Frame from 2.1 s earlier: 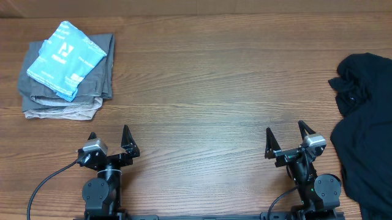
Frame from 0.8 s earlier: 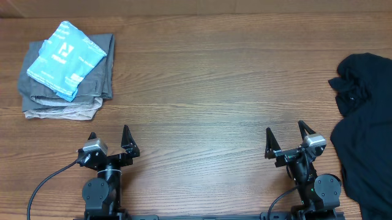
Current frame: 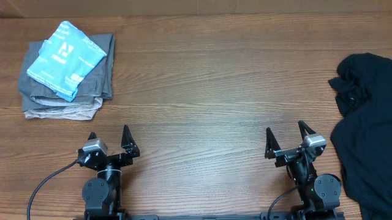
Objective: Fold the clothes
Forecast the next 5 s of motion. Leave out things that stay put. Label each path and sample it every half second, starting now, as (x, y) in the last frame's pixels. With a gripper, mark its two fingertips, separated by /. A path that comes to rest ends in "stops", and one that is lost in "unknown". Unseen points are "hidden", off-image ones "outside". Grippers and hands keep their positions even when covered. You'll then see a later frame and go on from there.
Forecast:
robot's right gripper: (267, 129)/(298, 122) (267, 129)/(298, 122) (280, 128)/(312, 124) (315, 100)/(355, 107) (325, 62)/(364, 75) (350, 81)/(374, 95) (341, 80)/(362, 90) (334, 73)/(353, 80) (325, 77)/(341, 82) (323, 76)/(338, 83) (329, 78)/(334, 81)

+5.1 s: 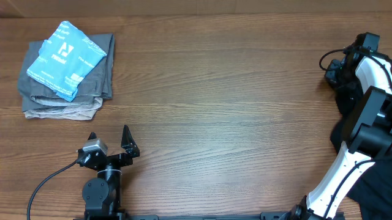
black t-shirt: (371, 130) (371, 130) (370, 123) (367, 115) (342, 109) (284, 110) (256, 107) stops
robot's right gripper: (330, 79)/(333, 80) (331, 75)/(331, 75) (369, 36)/(369, 36) (358, 22)/(358, 22) outside (194, 21)/(194, 21) (167, 56)/(167, 56) (159, 65)/(159, 65) (157, 63)/(157, 63) (143, 87)/(144, 87) (128, 95)/(143, 89)

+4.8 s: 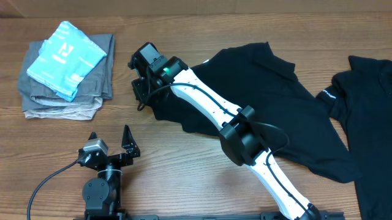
black t-shirt: (254, 106) (254, 106) (254, 106) (254, 106) (254, 106) (254, 106) (254, 106) (254, 106) (257, 104) (262, 99) (262, 99)
robot's left gripper: (94, 134)/(124, 126) (94, 134)/(124, 126) (94, 134)/(124, 126) (99, 132)/(129, 127) (95, 124)/(131, 122) (114, 114)/(145, 109) (120, 123)/(149, 115) (119, 121)/(148, 113) (118, 121)/(146, 113) (117, 120)/(146, 112) (127, 108)/(158, 105)
robot's right gripper: (136, 95)/(138, 94) (128, 78)/(148, 71) (204, 41)/(233, 44) (276, 27)/(304, 38) (285, 46)/(304, 49) (286, 54)/(286, 54) (283, 64)/(283, 64) (284, 66)/(284, 66) (301, 56)/(301, 56) (312, 50)/(318, 52) (317, 24)/(343, 37)

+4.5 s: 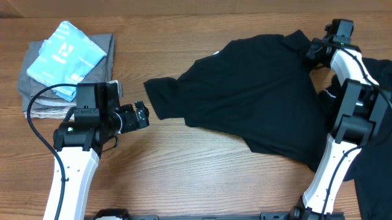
black t-shirt: (262, 99) (262, 99) (262, 99) (262, 99) (262, 99) (254, 98) (249, 99) (244, 99) stops
robot's left gripper: (117, 120)/(146, 112) (127, 108)/(158, 105) (153, 86)/(153, 86) (186, 87)/(186, 87) (179, 90)/(179, 90) (168, 94)/(168, 94) (152, 97)/(154, 97) (173, 52)/(173, 52) (179, 75)/(179, 75) (184, 84)/(185, 84) (182, 87)/(184, 87)
robot's right gripper: (312, 50)/(318, 52) (317, 24)/(343, 37) (315, 32)/(341, 46) (315, 33)/(341, 46) (315, 33)/(341, 46) (315, 33)/(341, 46) (315, 33)/(341, 46) (315, 32)/(341, 46) (315, 32)/(341, 46) (303, 45)/(328, 62) (322, 100)/(322, 100)

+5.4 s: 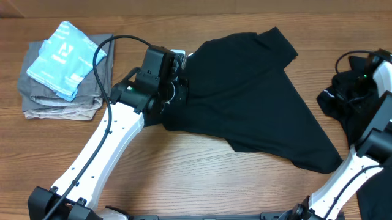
robot's left gripper: (181, 86)/(182, 86) (178, 87)/(179, 87) (176, 84)/(181, 85) (164, 81)/(194, 85) (164, 81)/(195, 85) (164, 81)/(195, 85) (164, 81)/(195, 85) (164, 81)/(195, 85) (164, 81)/(195, 85) (165, 77)/(196, 81) (176, 65)/(194, 67)
robot's right gripper: (336, 108)/(336, 108) (359, 101)/(359, 101) (374, 72)/(375, 72) (325, 54)/(325, 54) (279, 32)/(279, 32) (275, 39)/(275, 39) (286, 35)/(287, 35) (294, 17)/(295, 18) (305, 12)/(310, 14) (317, 28)/(317, 28) (318, 63)/(318, 63)

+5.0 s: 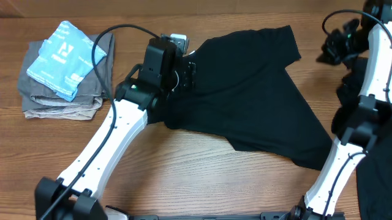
black t-shirt: (243, 97) (243, 97) (243, 97) (240, 97) (233, 95) (222, 92) (219, 88) (220, 83) stops
robot's left gripper: (176, 65)/(194, 67) (200, 56)/(205, 56) (203, 56)/(203, 56) (189, 59)/(189, 59) (169, 60)/(169, 60) (156, 63)/(156, 63) (154, 65)/(154, 65) (166, 65)/(166, 65) (176, 46)/(176, 46) (175, 63)/(175, 63) (174, 66)/(175, 66)
robot's right gripper: (318, 63)/(318, 63) (317, 106)/(317, 106) (304, 144)/(304, 144) (309, 148)/(309, 148) (309, 142)/(309, 142) (312, 110)/(312, 110) (314, 74)/(314, 74) (303, 52)/(303, 52) (309, 82)/(309, 82) (307, 86)/(307, 86) (317, 63)/(317, 63)

